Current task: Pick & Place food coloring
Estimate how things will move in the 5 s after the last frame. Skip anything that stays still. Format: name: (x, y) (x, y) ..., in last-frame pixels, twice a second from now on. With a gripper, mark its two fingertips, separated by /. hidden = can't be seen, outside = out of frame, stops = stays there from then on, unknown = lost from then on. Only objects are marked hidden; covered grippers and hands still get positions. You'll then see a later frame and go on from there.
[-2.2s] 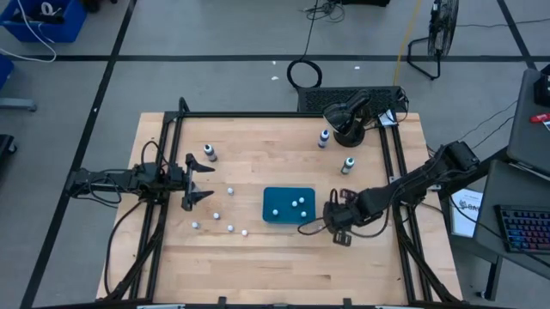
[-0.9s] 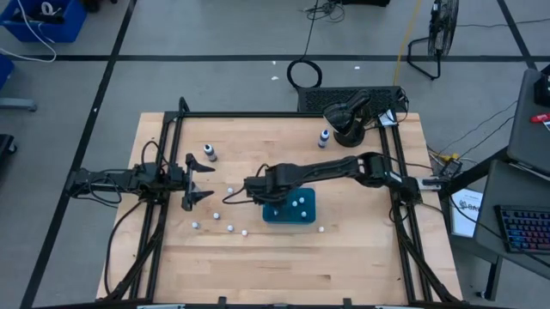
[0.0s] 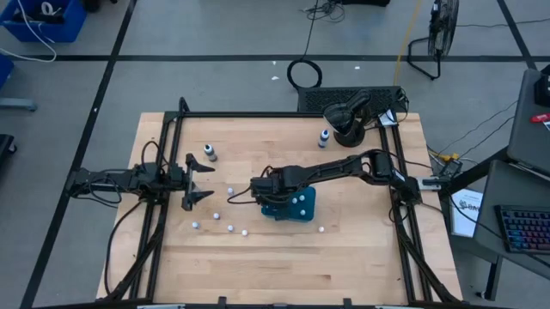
small white-capped food coloring bottle: (321, 229) (321, 229) hidden hidden hidden hidden hidden hidden hidden hidden (284, 202)
robot's right gripper: (274, 201)/(273, 194) (286, 199)/(285, 190) (316, 230)/(314, 220) (321, 235)/(319, 226) (319, 236)/(318, 228) (318, 234)/(317, 229) (309, 220)/(309, 217) (286, 193)/(286, 190) (285, 194)/(284, 192) (287, 198)/(286, 195) (283, 200)/(282, 191)

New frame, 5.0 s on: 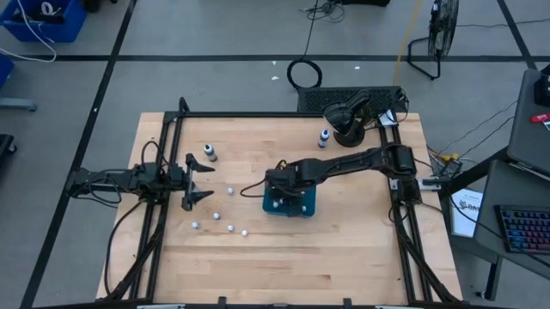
robot's left gripper: (216, 170)/(215, 192) (216, 170)/(215, 192) (216, 170)/(215, 192) (216, 170)/(215, 192) (216, 170)/(215, 192) (216, 170)/(215, 192) (216, 170)/(215, 192) (214, 167)/(213, 189) (214, 161)/(218, 177) (228, 171)/(234, 189) (225, 181)/(230, 199)
robot's right gripper: (283, 200)/(282, 191) (297, 182)/(298, 172) (343, 181)/(343, 171) (339, 192)/(337, 182) (348, 190)/(347, 180) (352, 190)/(351, 180) (345, 194)/(344, 184) stops

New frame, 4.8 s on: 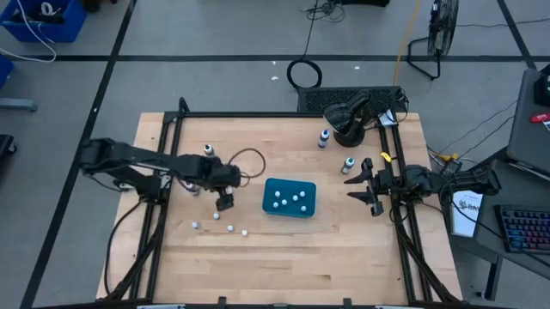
robot's left gripper: (228, 178)/(233, 197) (229, 184)/(233, 202) (231, 184)/(234, 202) (231, 189)/(232, 196) (239, 183)/(240, 187) (268, 180)/(267, 184) (271, 192)/(270, 195) (273, 195)/(271, 199) stops

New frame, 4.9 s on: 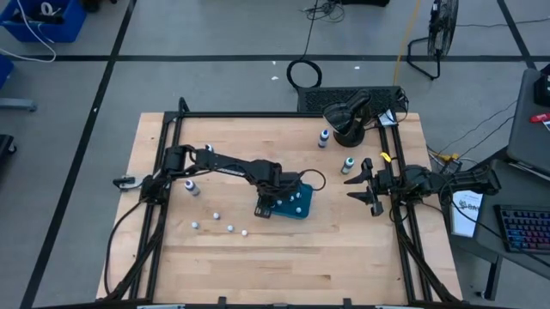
robot's left gripper: (270, 198)/(269, 201) (270, 192)/(267, 204) (270, 181)/(267, 195) (240, 184)/(242, 198) (224, 204)/(228, 216) (217, 208)/(222, 217) (217, 213)/(222, 221) (216, 213)/(222, 221) (218, 215)/(220, 218) (233, 203)/(234, 207) (272, 173)/(272, 177)

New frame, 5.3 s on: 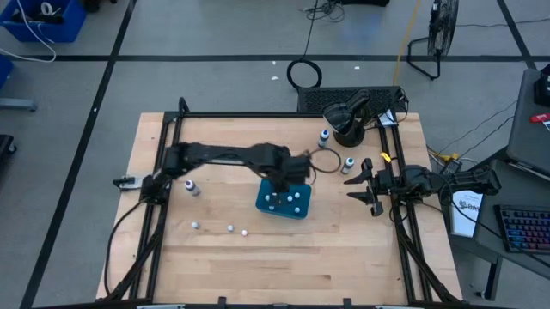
robot's left gripper: (285, 184)/(284, 187) (286, 190)/(285, 194) (282, 192)/(282, 196) (283, 191)/(282, 197) (284, 185)/(283, 192) (252, 194)/(253, 202) (234, 218)/(237, 226) (227, 220)/(232, 232) (229, 224)/(233, 233) (231, 225)/(233, 232) (236, 218)/(237, 222)

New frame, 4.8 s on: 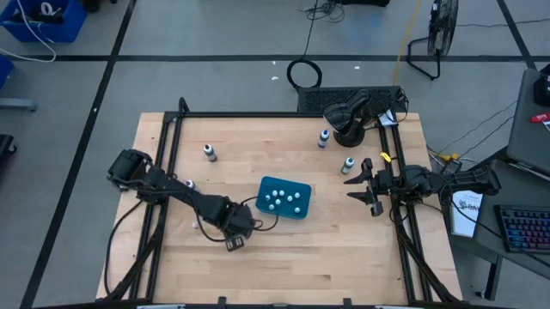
robot's left gripper: (234, 226)/(235, 229) (254, 193)/(254, 197) (263, 167)/(264, 170) (268, 175)/(268, 179) (271, 186)/(271, 190) (270, 188)/(270, 191) (266, 192)/(266, 195) (266, 188)/(266, 198) (264, 184)/(264, 194) (256, 216)/(255, 228) (243, 221)/(244, 233)

